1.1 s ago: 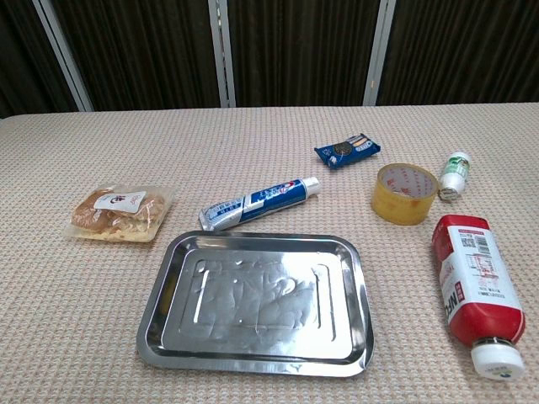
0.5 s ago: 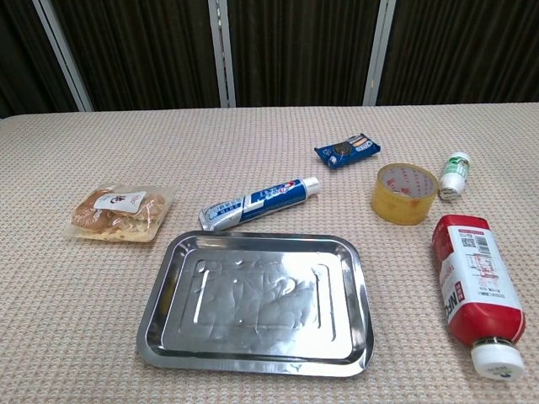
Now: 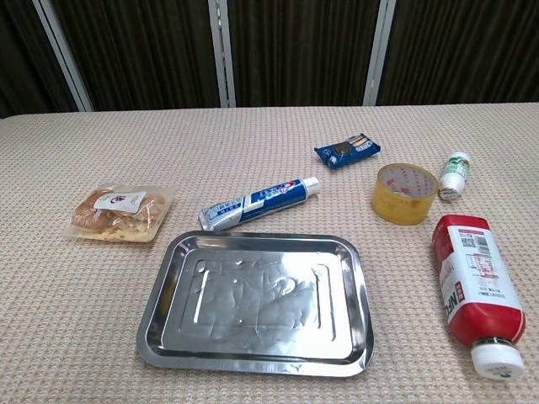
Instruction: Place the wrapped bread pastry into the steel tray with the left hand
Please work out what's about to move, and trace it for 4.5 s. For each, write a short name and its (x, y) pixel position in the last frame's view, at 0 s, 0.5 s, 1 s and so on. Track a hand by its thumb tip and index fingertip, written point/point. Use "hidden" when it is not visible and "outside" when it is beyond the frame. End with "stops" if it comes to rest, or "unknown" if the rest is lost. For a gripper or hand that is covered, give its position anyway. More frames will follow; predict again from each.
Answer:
wrapped bread pastry: (120, 214) (120, 214) (120, 214) (125, 214) (121, 216) (123, 200) (168, 202) (262, 250) (300, 299) (300, 299)
left robot hand: outside (25, 237)/(73, 165) (98, 222)/(133, 171) (120, 236)/(157, 183) (117, 248)/(152, 194) (139, 215)/(146, 173) (186, 221)/(199, 168) (245, 248)/(290, 160) (186, 205)/(223, 95) (37, 181)/(64, 83)

